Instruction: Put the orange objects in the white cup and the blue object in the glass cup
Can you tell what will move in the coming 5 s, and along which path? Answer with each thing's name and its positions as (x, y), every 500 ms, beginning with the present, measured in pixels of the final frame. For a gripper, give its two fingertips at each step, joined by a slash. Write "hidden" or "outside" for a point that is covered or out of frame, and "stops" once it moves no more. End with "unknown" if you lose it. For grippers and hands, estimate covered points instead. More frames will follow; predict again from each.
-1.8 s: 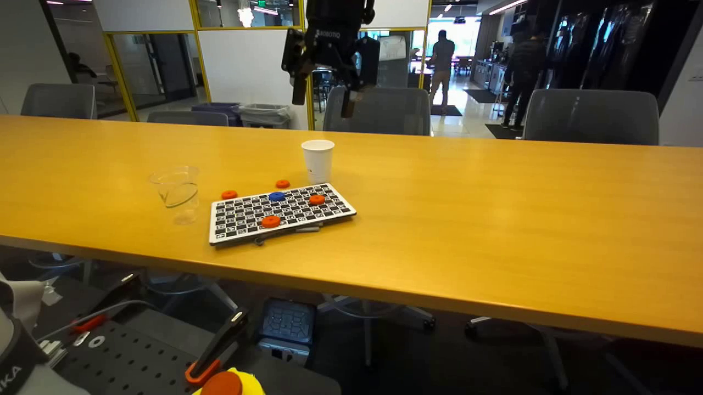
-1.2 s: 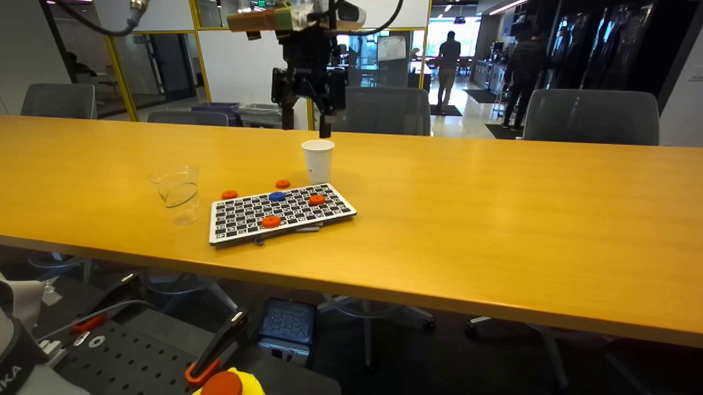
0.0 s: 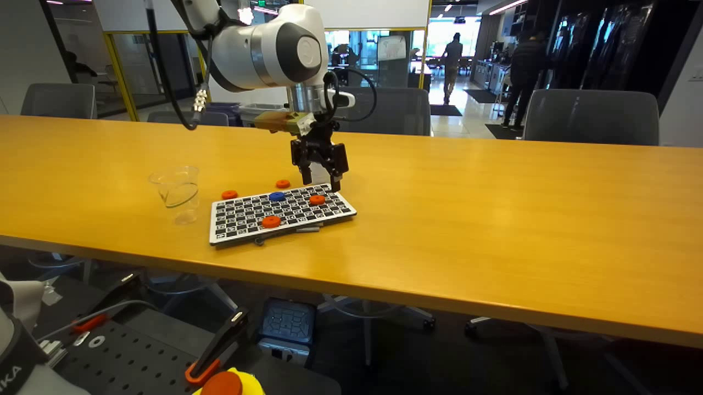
orange checker piece: (317, 200) (317, 200) (317, 200) (317, 200) (319, 193) (323, 168) (320, 145) (319, 131) hidden hidden hidden
gripper: (335, 191)/(308, 185) (334, 197)/(308, 190) (333, 202)/(307, 194) (329, 203)/(312, 197) (327, 201)/(315, 198) (334, 165)/(321, 163) (332, 132)/(319, 131) (327, 136)/(314, 134) (329, 140)/(311, 138) (323, 134)/(296, 132) (288, 142)/(260, 139)

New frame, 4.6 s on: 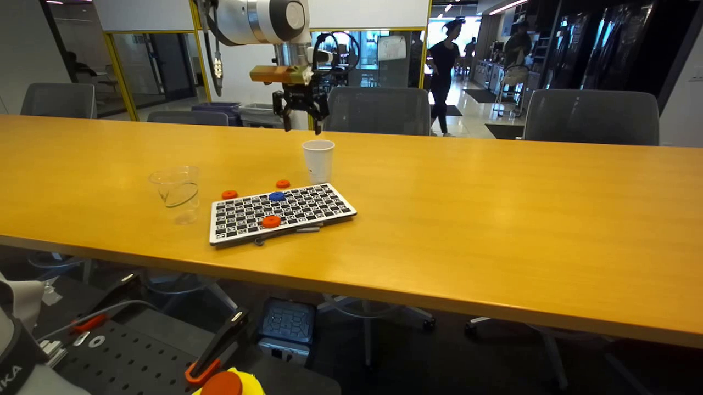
orange checker piece: (282, 184) (282, 184) (282, 184) (282, 184) (282, 184) (282, 184) (282, 184) (281, 184) (277, 170) (280, 147) (293, 128)
gripper: (317, 134)/(289, 132) (283, 144)/(256, 142) (279, 160)/(253, 157) (285, 175)/(259, 171) (289, 183)/(264, 178) (291, 184)/(266, 179) (293, 184)/(269, 179) (287, 186)/(276, 184) (284, 178)/(272, 176) (283, 142)/(271, 141) (301, 130)/(288, 130)

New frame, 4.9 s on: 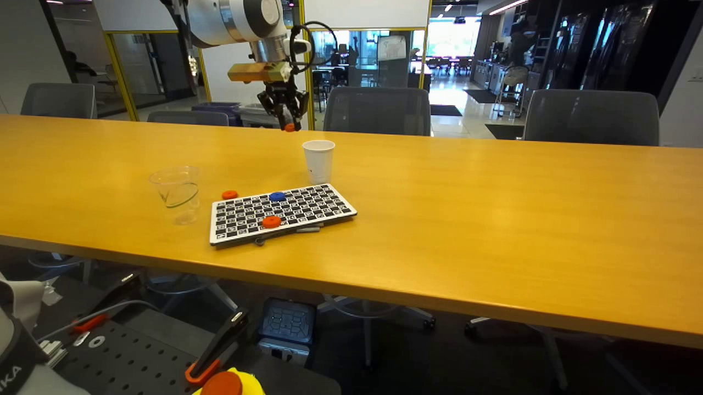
orange checker piece: (290, 127) (309, 132) hidden hidden hidden hidden hidden hidden hidden hidden hidden
blue checker piece: (277, 196) (277, 196) (277, 196) (277, 196) (277, 196) (277, 196) (277, 196) (277, 196) (277, 196) (271, 188) (262, 175)
gripper: (298, 130)/(285, 129) (318, 135)/(306, 134) (325, 140)/(308, 139) (323, 138)/(298, 137) (298, 149)/(274, 147) (287, 177)/(263, 172) (289, 195)/(265, 189) (293, 199)/(268, 192) (294, 199)/(270, 192) (288, 200)/(277, 195) (283, 195)/(271, 192)

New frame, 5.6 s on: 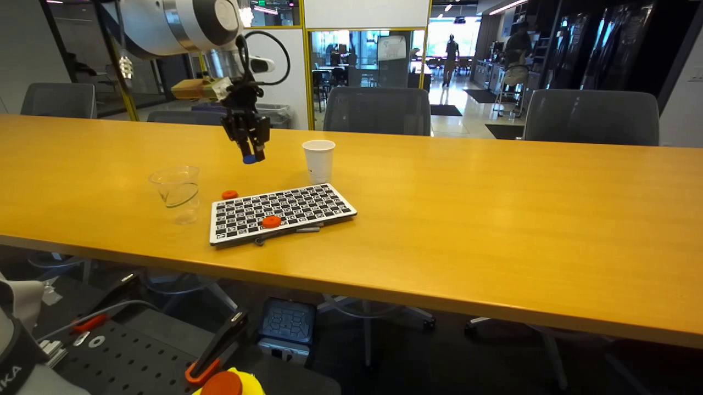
blue checker piece: (250, 159) (206, 157) (169, 162) (158, 165) (163, 165) (168, 165) (185, 206) (185, 215) stops
gripper: (261, 160)/(249, 158) (217, 152)/(205, 152) (179, 162)/(166, 162) (167, 165)/(154, 165) (174, 163)/(161, 164) (180, 161)/(167, 162) (186, 156)/(158, 157) (212, 146)/(186, 145) (247, 159)/(225, 155) (260, 191)/(240, 184) (270, 214)/(253, 201)

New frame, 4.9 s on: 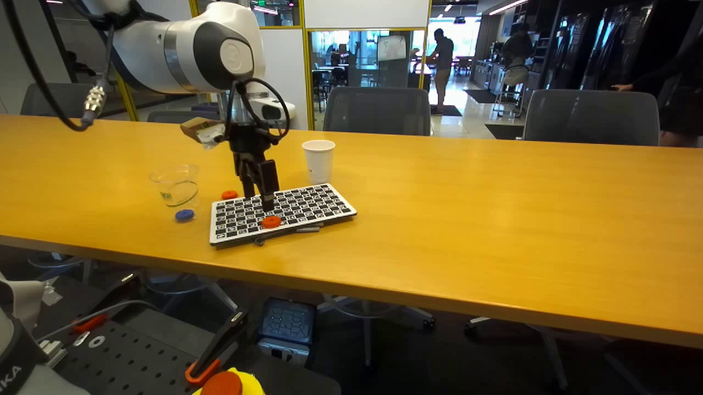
orange checker piece: (271, 222) (271, 222) (271, 222) (271, 222) (273, 224) (280, 203) (287, 179) (303, 155) (317, 139) (320, 139) hidden
gripper: (268, 209)/(250, 197) (272, 222)/(255, 208) (275, 225)/(258, 210) (279, 228)/(263, 213) (279, 230)/(270, 221) (280, 226)/(273, 219) (293, 187)/(284, 183) (310, 146)/(300, 143) (325, 142)/(314, 139) (327, 142)/(317, 140) (325, 142)/(311, 140)

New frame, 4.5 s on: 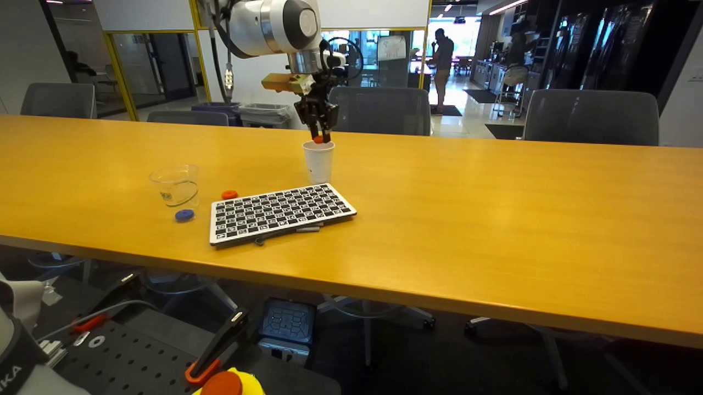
gripper: (327, 142)/(317, 140) (325, 142)/(310, 139) (319, 136)/(294, 135) (286, 143)/(256, 144) (266, 162)/(232, 165) (253, 178)/(218, 181) (245, 184)/(209, 187) (243, 188)/(206, 191) (246, 191)/(210, 194) (246, 190)/(210, 193) (242, 193)/(216, 195)

